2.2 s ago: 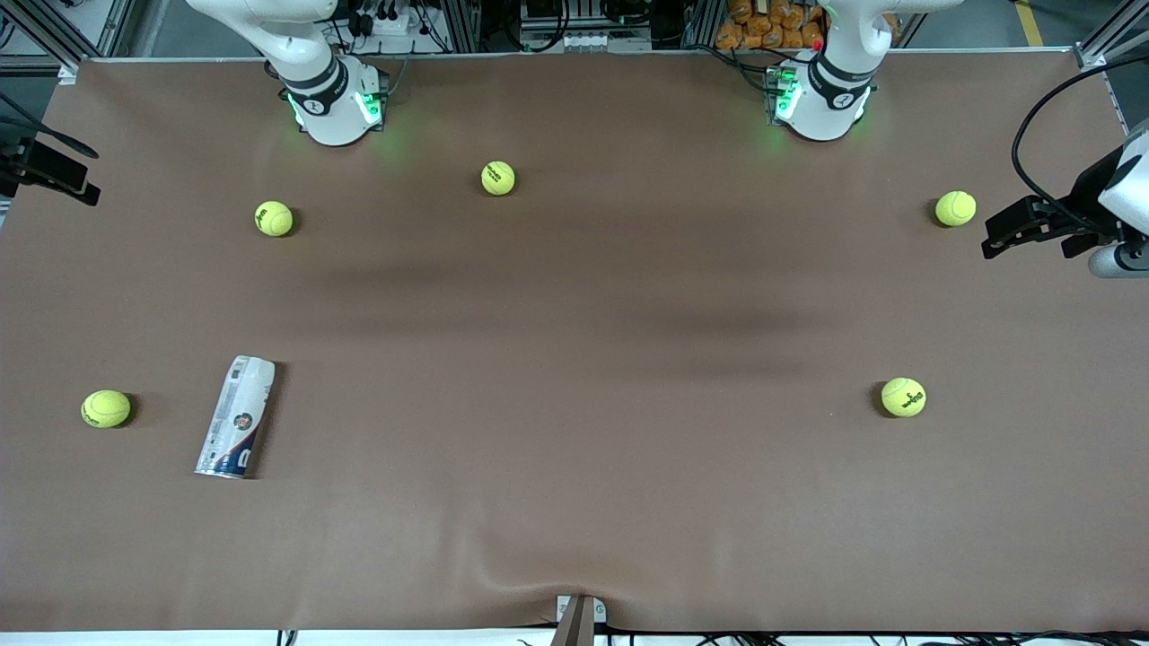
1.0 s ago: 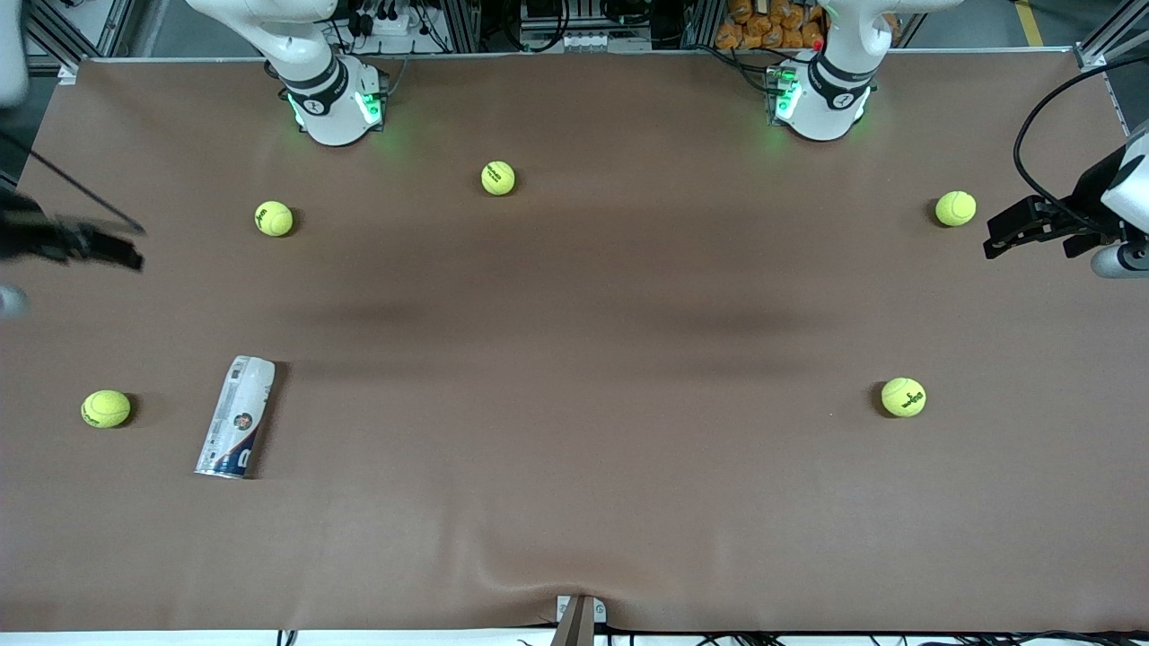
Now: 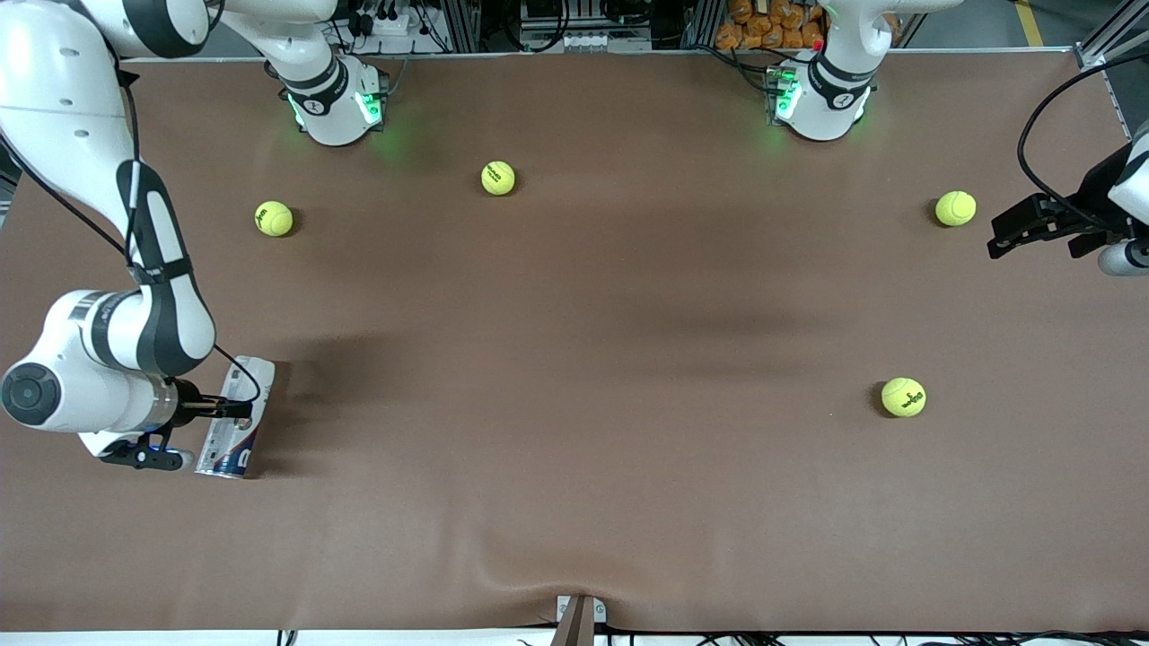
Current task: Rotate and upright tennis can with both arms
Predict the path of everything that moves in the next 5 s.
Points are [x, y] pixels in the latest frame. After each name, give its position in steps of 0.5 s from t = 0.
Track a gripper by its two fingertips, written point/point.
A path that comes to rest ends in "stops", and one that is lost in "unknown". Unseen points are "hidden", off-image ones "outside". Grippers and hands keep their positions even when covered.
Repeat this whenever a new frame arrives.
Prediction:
white and blue tennis ball can: [235, 416] [235, 416] [234, 417] [240, 421] [269, 436] [379, 422] [511, 378] [556, 353] [558, 368] [558, 383] [558, 378]
robot's left gripper: [994, 253]/[1069, 251] [993, 252]/[1068, 250] [993, 251]/[1067, 250] [993, 251]/[1067, 249] [992, 251]/[1067, 249] [990, 251]/[1065, 249] [989, 251]/[1063, 249] [984, 251]/[1056, 250] [975, 253]/[1045, 252] [973, 252]/[1043, 252] [920, 251]/[978, 260]
robot's right gripper: [197, 403]/[245, 409] [212, 404]/[257, 410] [218, 404]/[264, 407] [223, 414]/[259, 416] [257, 434]/[297, 429] [355, 434]/[389, 405] [496, 399]/[512, 360] [549, 377]/[549, 342] [555, 386]/[552, 353] [559, 393]/[556, 351] [540, 353]/[546, 303]

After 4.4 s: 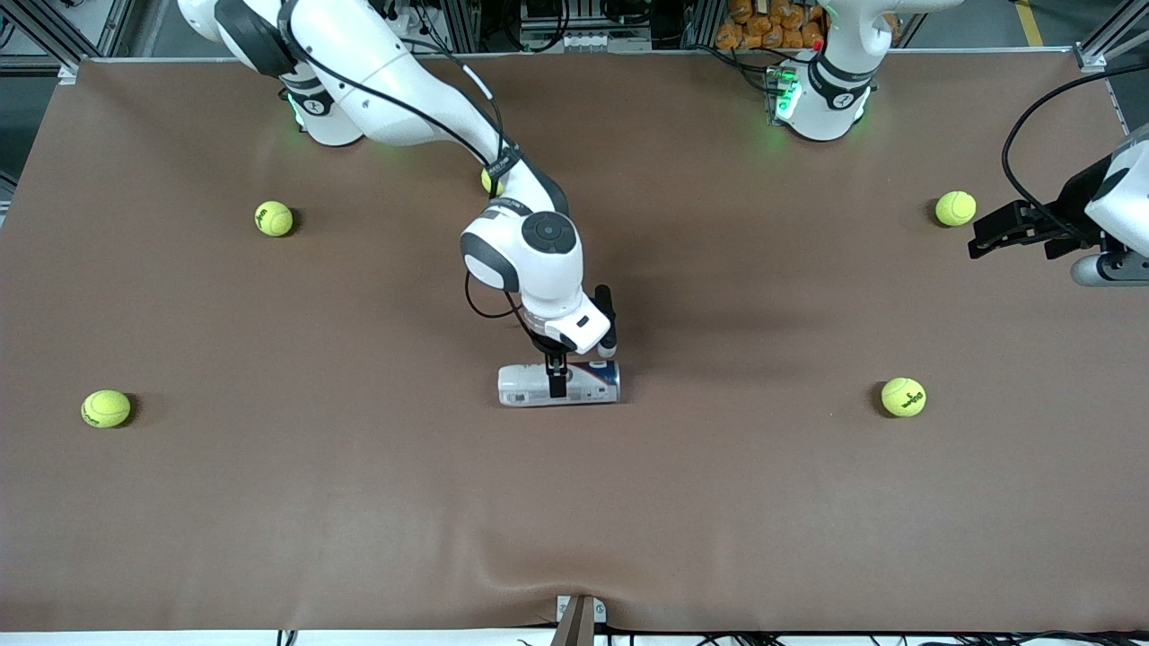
white and blue tennis ball can: [558, 384] [558, 379] [558, 374] [558, 360] [558, 352] [558, 357] [558, 361] stops
robot's left gripper: [974, 252]/[1045, 252] [936, 248]/[998, 256] [871, 256]/[915, 268] [833, 274]/[860, 289] [783, 275]/[804, 289] [752, 286]/[767, 300] [703, 306]/[715, 318] [660, 323]/[671, 336] [636, 334]/[646, 345] [619, 345]/[629, 355] [602, 353]/[612, 361]
robot's right gripper: [557, 395]/[554, 353] [553, 359]/[556, 312] [425, 403]/[458, 352] [192, 416]/[262, 371] [32, 361]/[117, 331] [20, 284]/[99, 279] [42, 241]/[111, 243] [44, 214]/[112, 220] [16, 200]/[89, 209] [5, 201]/[78, 211] [5, 217]/[79, 226]

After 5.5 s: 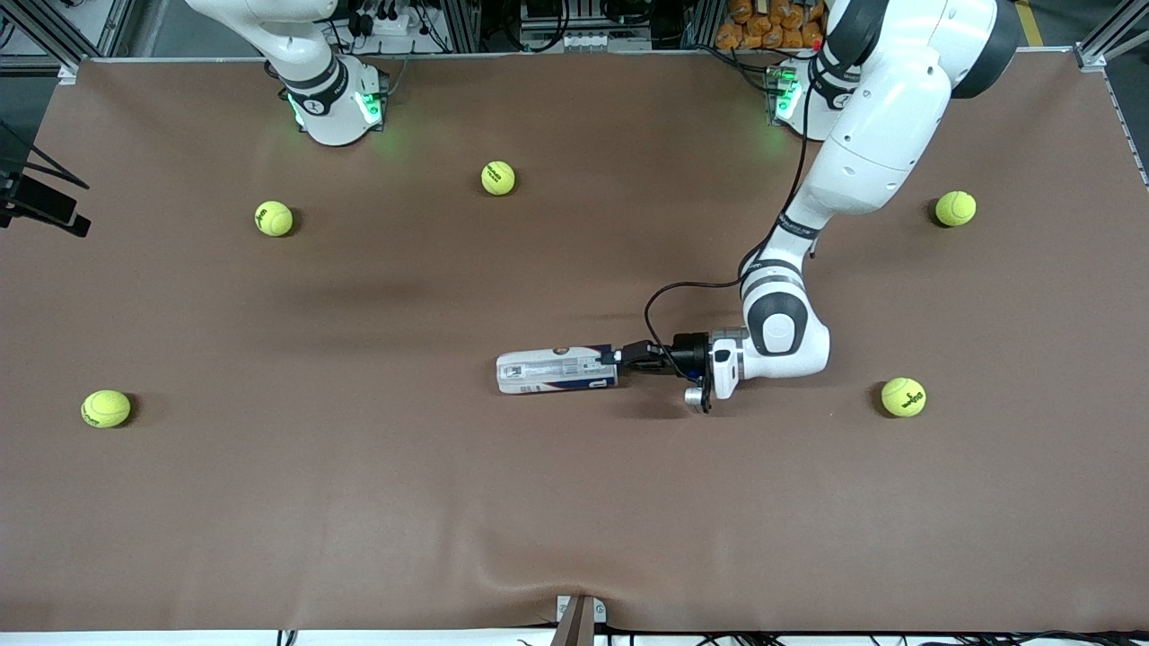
white and blue tennis ball can: [557, 370] [549, 372] [547, 362] [572, 350] [593, 328] [598, 299] stops
robot's left gripper: [601, 360]/[602, 361] [591, 366]/[592, 367] [579, 354]/[581, 354] [594, 344]/[596, 344] [592, 313]/[595, 312] [591, 279]/[594, 279] [583, 276]/[586, 275] [583, 280]/[586, 280] [578, 283]/[583, 282] [561, 287]/[595, 279] [547, 285]/[603, 274]

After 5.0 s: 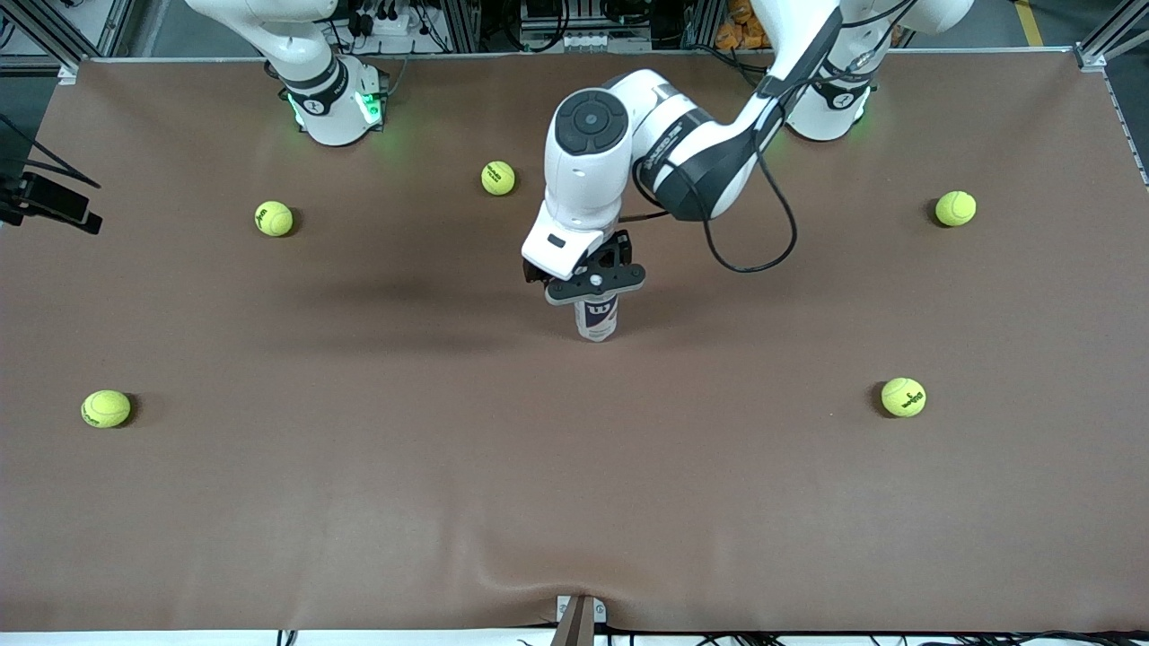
robot's left gripper: [547, 285]/[603, 274] [625, 333]/[683, 315] [706, 367]/[765, 351] [785, 390]/[847, 381] [848, 368]/[912, 364] [917, 291]/[990, 292] [959, 220]/[1036, 220] [954, 203]/[1030, 203] [963, 217]/[1040, 217] [972, 221]/[1050, 226] [1016, 227]/[1093, 223]

